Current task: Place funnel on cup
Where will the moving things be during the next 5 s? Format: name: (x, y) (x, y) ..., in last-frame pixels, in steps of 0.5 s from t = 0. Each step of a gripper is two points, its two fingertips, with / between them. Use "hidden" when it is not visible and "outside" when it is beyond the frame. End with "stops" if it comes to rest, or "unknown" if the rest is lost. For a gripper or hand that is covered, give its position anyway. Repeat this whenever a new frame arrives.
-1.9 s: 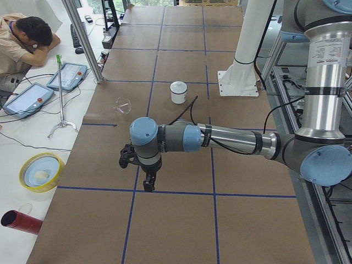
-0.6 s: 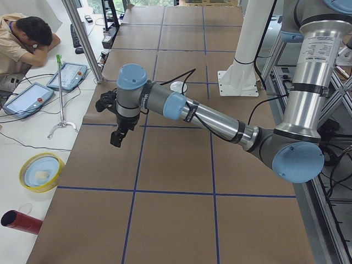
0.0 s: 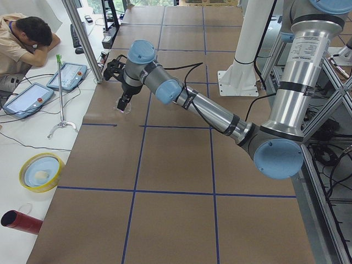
robot's left gripper: (122, 109)/(132, 94) (148, 92)/(152, 78) (164, 81)/(164, 70) (176, 83)/(175, 73) (179, 86)/(178, 77) (179, 87)/(178, 78) (179, 88)/(178, 78) (179, 88)/(178, 80) (179, 89)/(178, 81) stops

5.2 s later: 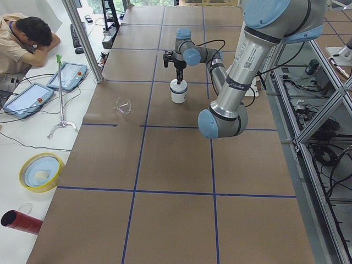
white round lid: (178, 85) (176, 94) (174, 104) (172, 113) (173, 114) stops
robot's left gripper: (179, 84)/(178, 81) (176, 80)/(176, 76) (175, 99)/(176, 95) (172, 112)/(173, 108) (174, 115)/(175, 111) (174, 114)/(175, 108) (165, 100)/(164, 88) (149, 91)/(142, 79) (134, 96)/(125, 86) (129, 105)/(119, 95) (123, 104)/(114, 95)

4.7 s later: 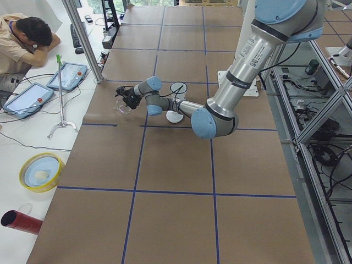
clear glass funnel: (123, 106) (122, 105) (121, 104) (120, 102) (124, 81) (140, 64) (160, 62) (179, 73) (179, 77) (179, 81) (179, 84)
robot's left gripper: (127, 106)/(117, 96) (122, 103)/(113, 95) (120, 103)/(114, 96) (116, 96)/(116, 96) (117, 75)/(116, 74) (134, 53)/(134, 52) (159, 54)/(159, 53) (175, 67)/(175, 67) (175, 72)/(174, 72) (176, 77)/(176, 77) (178, 79)/(178, 79)

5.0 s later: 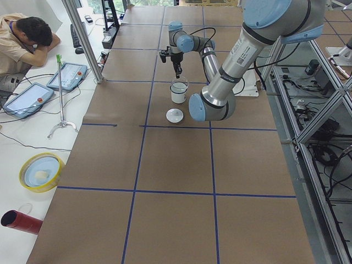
robot's left gripper: (178, 79)/(178, 79) (178, 80)/(177, 80) (177, 82)/(177, 82) (178, 83)/(177, 81) (175, 76)/(173, 67) (163, 87)/(165, 76) (150, 127)/(154, 113) (156, 178)/(162, 160) (165, 194)/(170, 174) (160, 190)/(166, 171) (157, 189)/(163, 170)

